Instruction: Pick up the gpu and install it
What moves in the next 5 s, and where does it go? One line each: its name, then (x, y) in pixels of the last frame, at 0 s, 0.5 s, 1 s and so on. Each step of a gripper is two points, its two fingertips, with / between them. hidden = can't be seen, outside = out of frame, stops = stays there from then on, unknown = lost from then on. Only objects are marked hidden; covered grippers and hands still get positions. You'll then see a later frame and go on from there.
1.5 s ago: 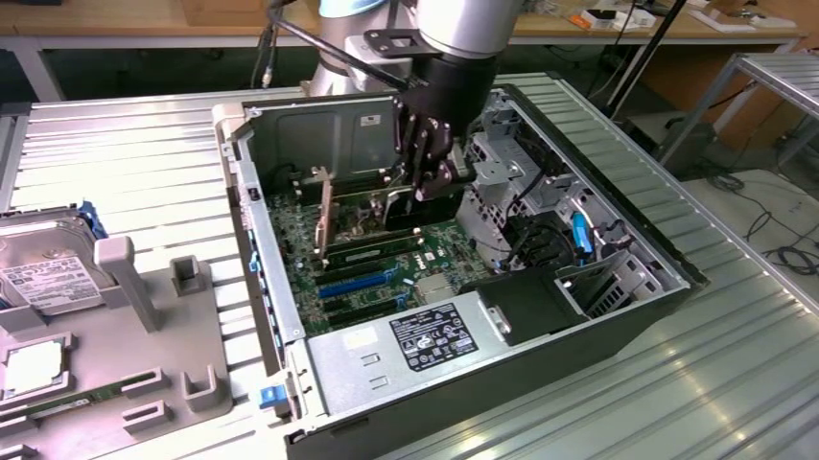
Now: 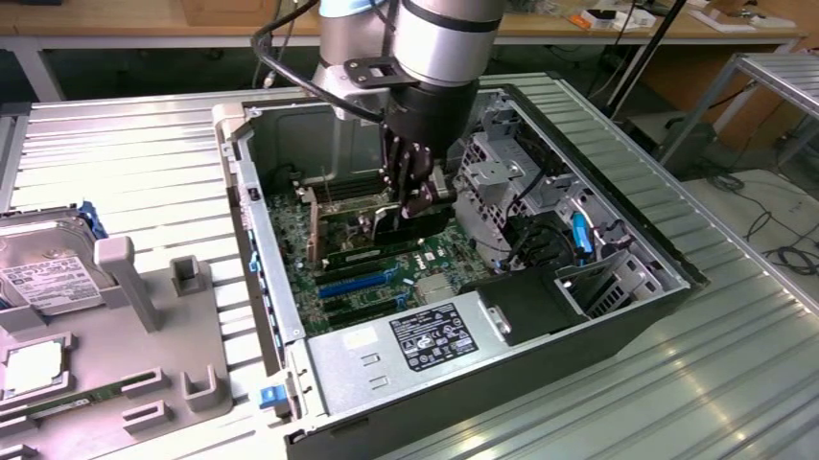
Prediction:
graphics card: (379, 229) (376, 233) (373, 238) (370, 243) (367, 248) (364, 252) (361, 257) (359, 261) (358, 263) stops
gripper: (395, 212)/(401, 223) (391, 216)/(397, 227) (385, 222)/(390, 233) (384, 226)/(389, 237) (383, 230)/(387, 241) (379, 234)/(384, 245) (375, 240)/(380, 251) (372, 245)/(376, 255) (371, 246)/(376, 257) (370, 249)/(374, 260) (367, 251)/(371, 262)

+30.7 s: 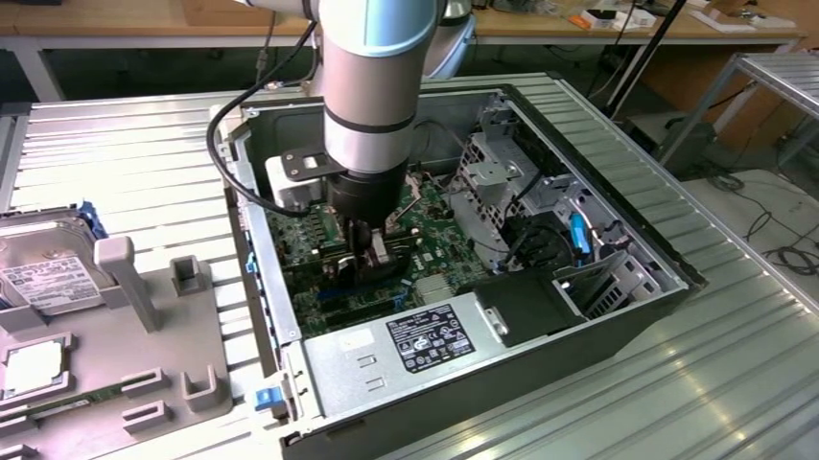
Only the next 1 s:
gripper: (354, 256)/(364, 280) (355, 248)/(365, 273) (357, 229)/(368, 254)

